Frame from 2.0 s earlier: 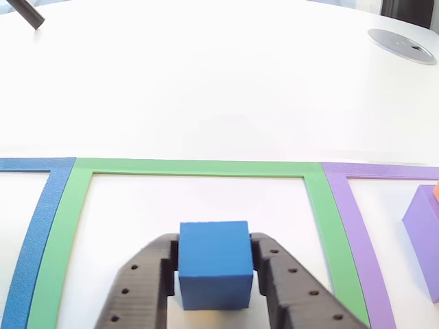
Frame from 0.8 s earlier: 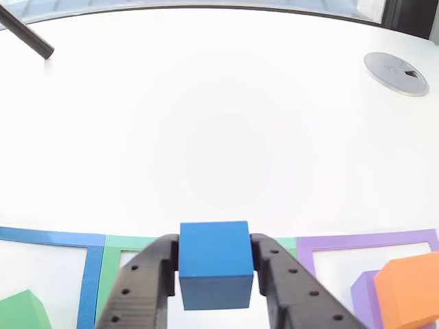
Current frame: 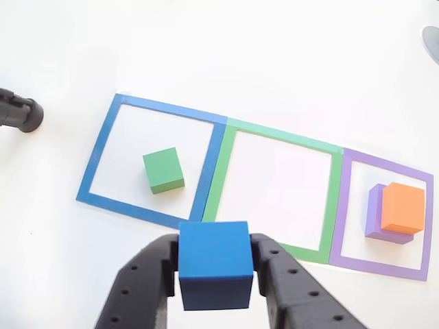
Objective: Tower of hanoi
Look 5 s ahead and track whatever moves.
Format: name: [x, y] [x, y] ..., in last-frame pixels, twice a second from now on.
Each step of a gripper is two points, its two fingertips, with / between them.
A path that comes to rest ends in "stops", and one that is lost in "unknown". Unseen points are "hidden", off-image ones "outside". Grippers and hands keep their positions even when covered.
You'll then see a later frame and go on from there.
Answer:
small blue cube: [215, 265] [215, 265] [215, 265] [215, 265] [215, 265] [215, 265] [213, 267] [208, 274] [203, 281] [122, 243] [58, 217]
orange block: [403, 208] [438, 253] hidden hidden hidden hidden hidden hidden hidden hidden [358, 206]
black robot gripper: [173, 236]/[255, 235] [173, 236]/[255, 235] [173, 236]/[255, 235] [173, 236]/[255, 235] [173, 236]/[255, 235] [173, 236]/[255, 235] [157, 237]/[255, 235] [117, 239]/[254, 235] [77, 241]/[254, 235] [163, 239]/[254, 235] [214, 239]/[254, 235]

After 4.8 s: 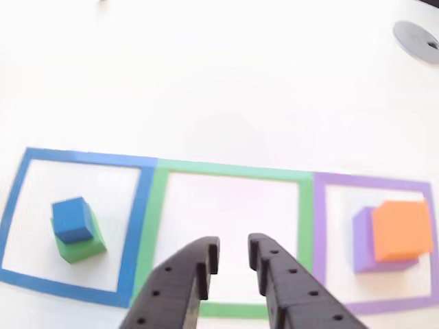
small blue cube: [73, 220] [35, 213] [8, 230] hidden hidden hidden hidden hidden hidden hidden hidden
orange block: [402, 231] [292, 169] [218, 146] [167, 185] [131, 236] [113, 268] [113, 282] [134, 274] [161, 250] [173, 245] [180, 246]
black robot gripper: [214, 239]/[254, 235] [214, 239]/[254, 235] [200, 237]/[254, 235] [109, 242]/[254, 235] [22, 265]/[254, 235] [0, 281]/[254, 235] [0, 282]/[254, 235] [0, 274]/[254, 235] [2, 263]/[254, 235] [41, 251]/[254, 235] [83, 240]/[256, 235]

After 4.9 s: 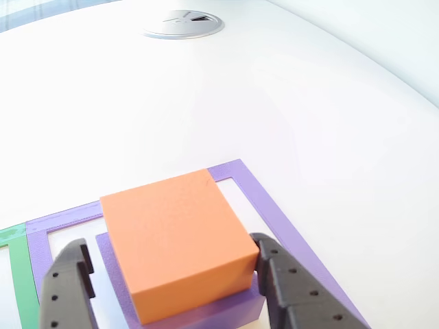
small blue cube: hidden hidden hidden hidden [41, 288] [108, 221] [91, 220] [43, 266] [9, 265] hidden hidden
orange block: [179, 245] [183, 248] [187, 252] stops
black robot gripper: [80, 241]/[255, 235] [99, 239]/[257, 235] [119, 236]/[259, 235] stops

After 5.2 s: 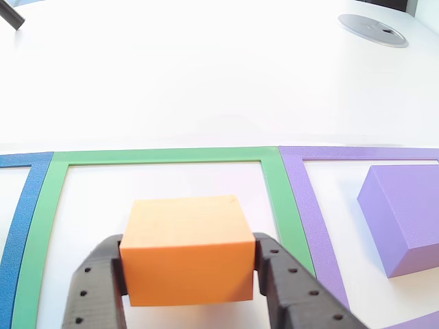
small blue cube: hidden hidden hidden [54, 221] [141, 140] [179, 129] [165, 200] [142, 269] [128, 301] [151, 285] [174, 268]
orange block: [187, 252] [181, 259] [184, 322] [237, 252] [274, 181] [300, 180] [319, 252] [331, 296] hidden hidden hidden
black robot gripper: [119, 236]/[259, 235] [66, 243]/[254, 235] [130, 236]/[254, 235] [206, 238]/[254, 235] [215, 239]/[254, 235] [194, 240]/[254, 235] [92, 247]/[254, 235] [19, 255]/[254, 235] [10, 258]/[254, 235] [28, 253]/[254, 235] [46, 248]/[254, 235]

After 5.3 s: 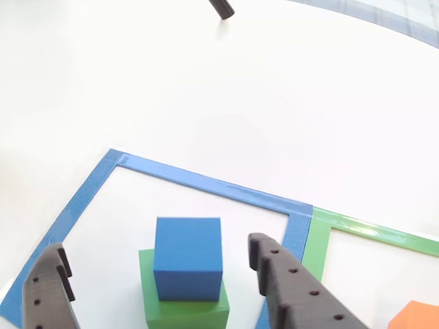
small blue cube: [188, 258] [195, 262] [208, 263] [215, 263] stops
orange block: [425, 328] [433, 328] [438, 328] [438, 328] hidden hidden [244, 280] [198, 269] [117, 303] [56, 328] hidden
black robot gripper: [57, 245]/[254, 235] [99, 239]/[254, 235] [145, 236]/[254, 235] [171, 236]/[254, 235] stops

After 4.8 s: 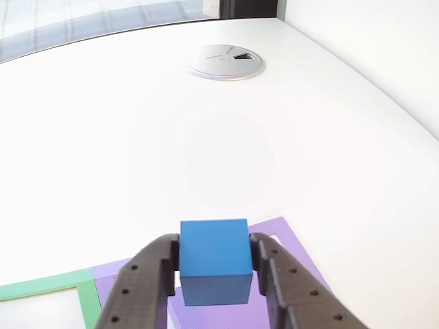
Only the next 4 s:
small blue cube: [215, 263] [215, 263] [215, 263] [216, 272] [217, 318] [279, 227] [345, 202] [385, 221] [423, 275]
orange block: hidden [0, 328] [0, 328] [0, 328] hidden [150, 240] [219, 214] [273, 213] [310, 264]
black robot gripper: [174, 236]/[254, 235] [174, 236]/[254, 235] [153, 237]/[254, 235] [81, 242]/[254, 235] [127, 237]/[254, 235] [197, 238]/[254, 235] [214, 239]/[254, 236] [215, 239]/[254, 235] [103, 244]/[254, 235]

